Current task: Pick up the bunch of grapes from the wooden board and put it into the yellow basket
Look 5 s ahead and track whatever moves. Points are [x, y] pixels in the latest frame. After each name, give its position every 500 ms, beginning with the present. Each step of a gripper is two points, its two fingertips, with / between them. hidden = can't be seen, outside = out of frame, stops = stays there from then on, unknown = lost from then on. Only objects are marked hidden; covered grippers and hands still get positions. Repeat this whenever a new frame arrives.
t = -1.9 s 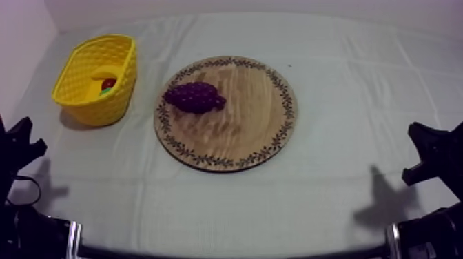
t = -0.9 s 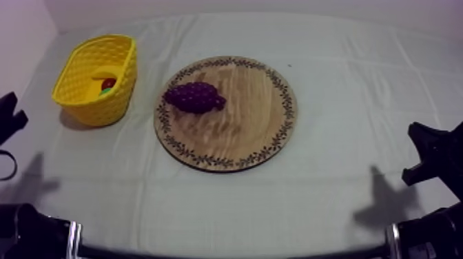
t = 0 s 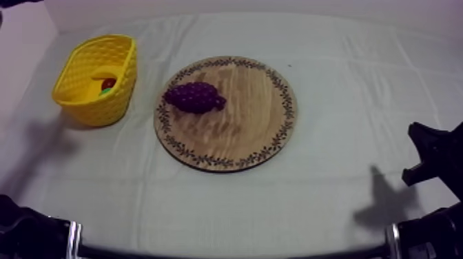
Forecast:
purple bunch of grapes: [194, 98] [194, 98] [194, 98] [194, 98] [194, 98] [194, 98] [194, 98] [194, 98] [194, 98] [197, 98] [193, 88]
robot's left gripper: outside outside outside [172, 20]/[173, 22] [144, 18]/[166, 50] [142, 32]/[165, 69] [159, 72]/[179, 110] [176, 82]/[195, 117] [185, 85]/[202, 118] [191, 88]/[205, 120] [192, 85]/[203, 110]

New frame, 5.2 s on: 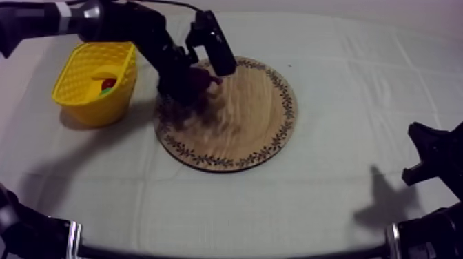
purple bunch of grapes: [190, 82] [148, 49] [106, 17] [89, 26] [91, 49] [93, 69] [94, 79] stops
robot's left gripper: [185, 77]/[196, 102] [137, 65]/[150, 90] [97, 8]/[122, 19] [80, 25]/[106, 25] [84, 58]/[109, 59] [80, 58]/[112, 59] [75, 48]/[109, 48] [58, 18]/[66, 18] [21, 45]/[22, 45] [27, 111]/[27, 111] [34, 125]/[34, 125]

